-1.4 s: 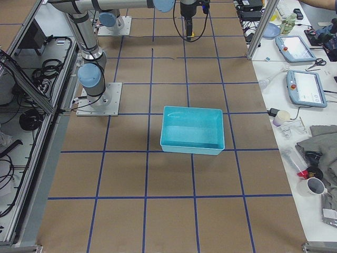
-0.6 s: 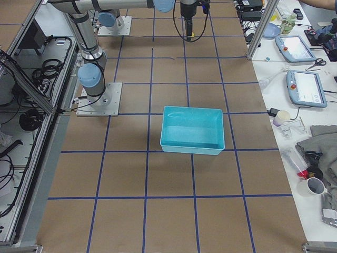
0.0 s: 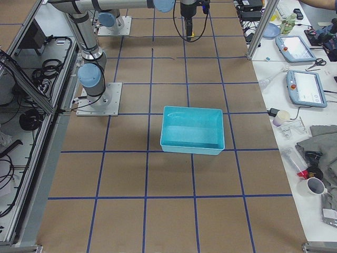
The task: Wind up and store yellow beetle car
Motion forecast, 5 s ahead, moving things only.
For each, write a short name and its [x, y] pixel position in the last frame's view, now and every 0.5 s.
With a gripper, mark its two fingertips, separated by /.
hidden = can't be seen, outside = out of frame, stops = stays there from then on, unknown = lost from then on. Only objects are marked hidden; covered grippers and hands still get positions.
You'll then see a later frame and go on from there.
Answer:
robot's left gripper: outside outside outside outside outside outside/[183, 2] [194, 12]/[184, 14] [198, 21]/[187, 21] [197, 28]/[186, 27] stops

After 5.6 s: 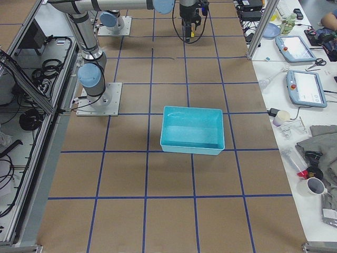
yellow beetle toy car: [192, 35] [192, 35] [191, 34] [191, 33] hidden hidden hidden hidden hidden hidden [194, 60]
robot's left gripper: [196, 31]/[186, 31] [194, 32]/[187, 32] [193, 33]/[188, 33] [192, 32]/[187, 32] [192, 31]/[187, 31] [192, 29]/[187, 29] [192, 26]/[187, 26] [192, 24]/[187, 24] [192, 23]/[187, 23] [194, 21]/[185, 21] [195, 21]/[185, 21]

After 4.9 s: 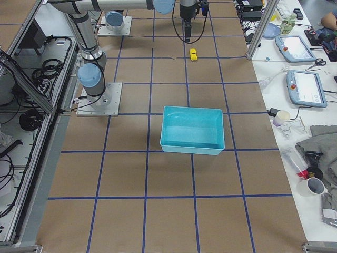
yellow beetle toy car: [193, 54] [201, 98] [203, 104] [203, 105] [203, 105] [203, 105] [203, 105] [203, 105] [203, 105] [203, 104] [203, 102]
robot's left gripper: [195, 21]/[185, 21] [196, 20]/[185, 20] [196, 17]/[186, 19] [195, 8]/[185, 11] [190, 0]/[183, 6] outside/[182, 1] outside stops
robot's right gripper: [186, 32]/[187, 42] [186, 32]/[187, 42] [187, 32]/[187, 42] [187, 36]/[191, 45] [187, 52]/[198, 60] [193, 75]/[207, 80] [198, 94]/[213, 95] [200, 104]/[214, 104] [198, 106]/[211, 106] [199, 108]/[208, 108] [201, 106]/[208, 106]

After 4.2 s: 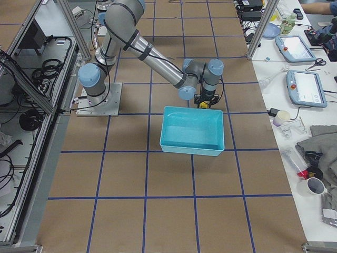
yellow beetle toy car: [203, 105] [203, 103] [203, 101] [203, 98] [200, 109] [197, 116] [195, 123] [192, 129] stops
robot's right gripper: [198, 107]/[209, 107] [200, 108]/[207, 108] [201, 103]/[208, 103] [200, 97]/[208, 97] [196, 107]/[204, 108] [192, 122]/[200, 122] [189, 128]/[196, 128] [186, 129]/[197, 129] [185, 123]/[201, 122] [181, 104]/[198, 107] [176, 80]/[193, 88]

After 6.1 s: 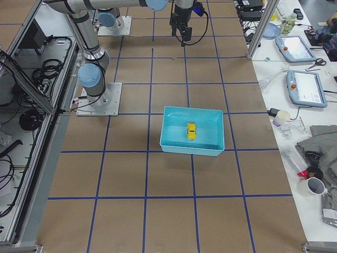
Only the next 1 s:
robot's right gripper: [174, 36]/[182, 45] [180, 29]/[182, 39] [185, 27]/[186, 37]

